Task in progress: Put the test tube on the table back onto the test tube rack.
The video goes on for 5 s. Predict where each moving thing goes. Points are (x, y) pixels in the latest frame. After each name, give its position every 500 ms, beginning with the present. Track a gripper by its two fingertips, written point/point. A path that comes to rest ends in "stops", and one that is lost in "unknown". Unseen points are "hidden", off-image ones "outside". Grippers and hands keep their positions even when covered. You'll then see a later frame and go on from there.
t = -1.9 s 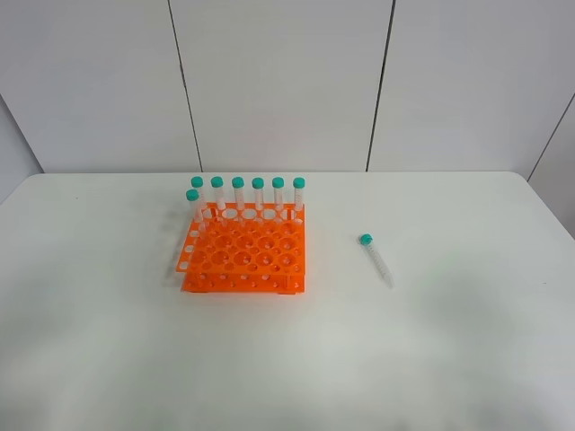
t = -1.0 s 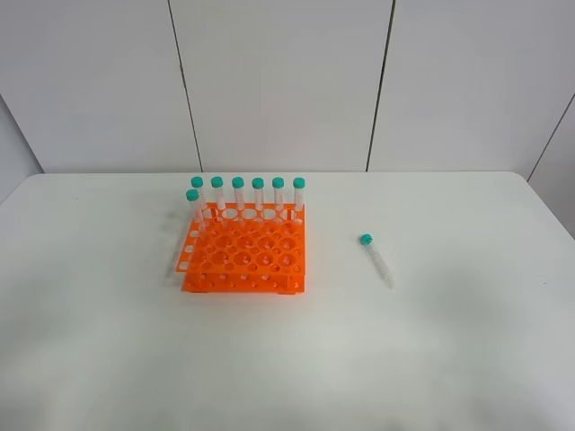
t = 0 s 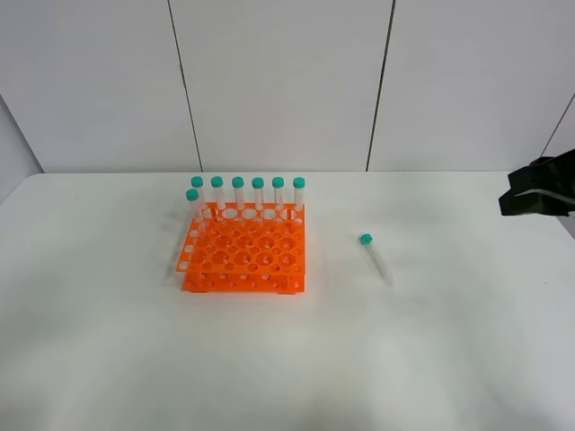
clear test tube with green cap: (377, 260) (377, 260) (377, 260) (377, 260) (377, 260) (377, 260) (377, 260) (377, 260) (377, 261) (366, 250) (348, 231)
right gripper: (500, 208)/(509, 181) (437, 234)/(438, 212) (388, 268)/(376, 256) (383, 275)/(368, 264) (380, 275)/(366, 264) (378, 276)/(363, 264) (377, 276)/(362, 264) (377, 276)/(360, 264) (379, 277)/(362, 266) (371, 268)/(358, 258) (357, 253)/(351, 243)

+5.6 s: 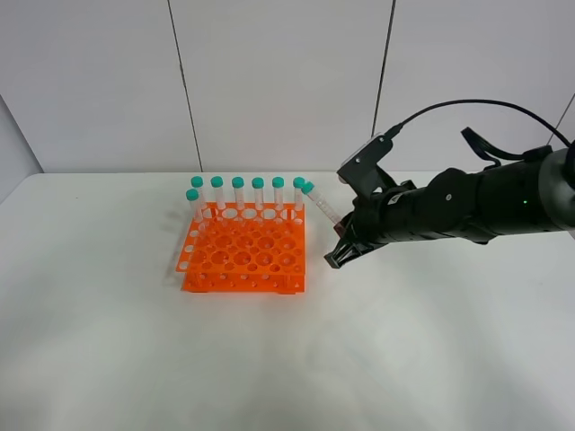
clear test tube with green cap: (326, 208) (264, 214) (202, 220) (158, 234) (127, 254) (106, 258) (97, 251) (97, 252) (99, 254) (108, 262) (106, 260)
left gripper: outside outside outside outside outside outside outside (37, 229)/(22, 220) (42, 214)/(25, 206) (63, 242)/(43, 231) (65, 241)/(45, 230)
right gripper: (340, 234)/(341, 224) (279, 242)/(284, 229) (218, 249)/(226, 234) (176, 266)/(186, 248) (148, 288)/(159, 269) (128, 294)/(140, 273) (118, 289)/(130, 267) (118, 289)/(130, 267) (119, 291)/(131, 268) (128, 295)/(140, 274) (128, 295)/(139, 273)

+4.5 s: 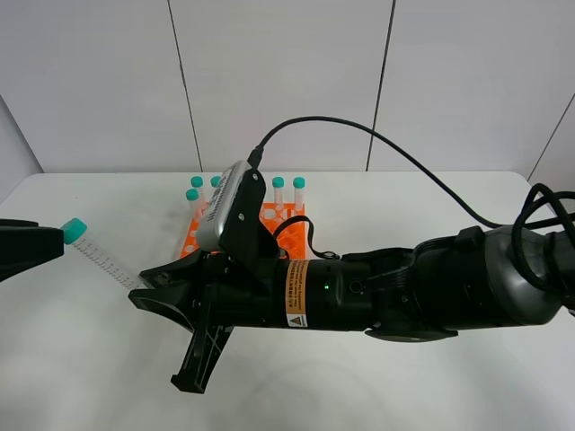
clear test tube with green cap: (108, 262) (106, 260) (103, 260) (95, 272) (92, 270) (92, 268) (89, 262) (88, 264) (90, 260) (91, 255) (93, 250)
left gripper: (63, 242)/(43, 231) (65, 242)/(45, 230) (69, 238)/(49, 227) (70, 236)/(51, 226) (70, 235)/(51, 226) (69, 234)/(52, 225) (71, 228)/(57, 220) (73, 228)/(61, 221) (76, 218)/(64, 211) (79, 206)/(68, 200) (82, 194)/(71, 189)
right gripper: (128, 295)/(140, 274) (128, 295)/(139, 273) (124, 295)/(136, 273) (119, 304)/(130, 282) (115, 300)/(127, 278) (114, 297)/(126, 275) (113, 295)/(124, 272) (109, 302)/(121, 280) (114, 310)/(126, 285) (120, 317)/(131, 290) (126, 325)/(137, 296)

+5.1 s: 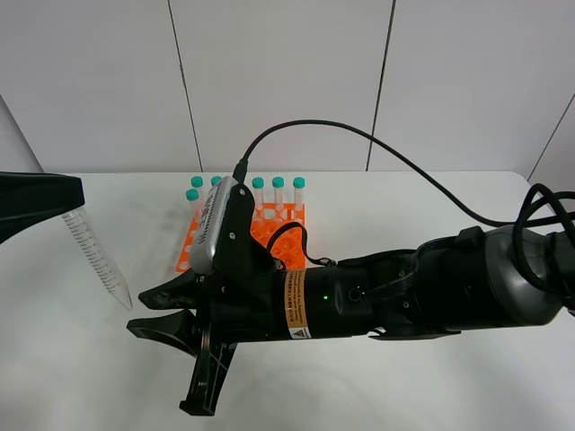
right gripper: (127, 326)/(138, 296) (195, 299)/(206, 276) (252, 273)/(261, 248) (300, 247)/(308, 216) (365, 233)/(366, 209) (450, 231)/(422, 218) (448, 237)/(427, 216) (458, 229)/(438, 212) (476, 192)/(457, 177) outside outside

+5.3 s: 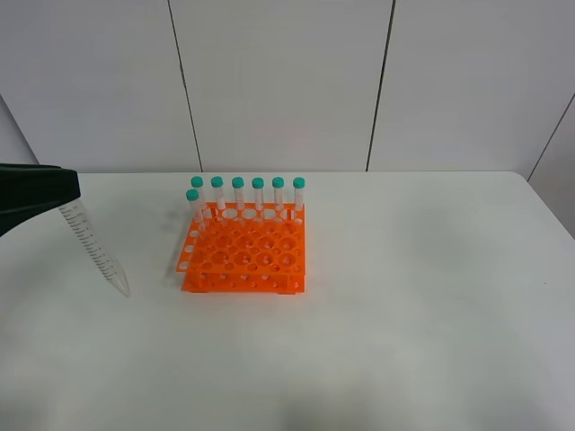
clear test tube with green cap: (89, 239) (89, 238) (89, 237) (89, 238) (90, 239) (89, 236) (86, 230) (75, 229) (75, 223) (75, 225) (106, 227)
left gripper: (78, 185)/(67, 181) (78, 184)/(67, 180) (78, 184)/(67, 180) (79, 185)/(68, 181) (79, 186)/(68, 181) (78, 183)/(67, 179) (74, 178)/(63, 173) (64, 178)/(53, 174) (65, 173)/(55, 168) (67, 178)/(57, 174) (103, 184)/(94, 180)

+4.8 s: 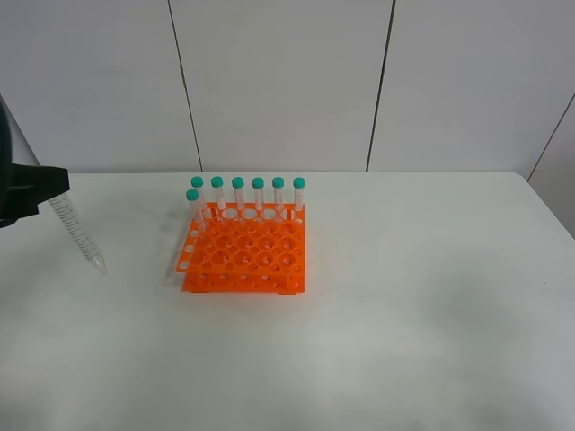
clear test tube with green cap: (75, 226) (134, 223) (162, 198) (177, 188) (199, 185) (207, 189) (211, 197) (214, 204) (216, 210) (218, 216) (220, 222)
left gripper: (68, 181)/(58, 177) (133, 184)/(125, 178) (166, 170)/(160, 160) (186, 161)/(177, 151) (209, 157)/(198, 149) (218, 163)/(206, 155) (222, 172)/(211, 164) (226, 182)/(215, 173) (229, 189)/(218, 180) (230, 195)/(220, 186) (232, 202)/(222, 191)

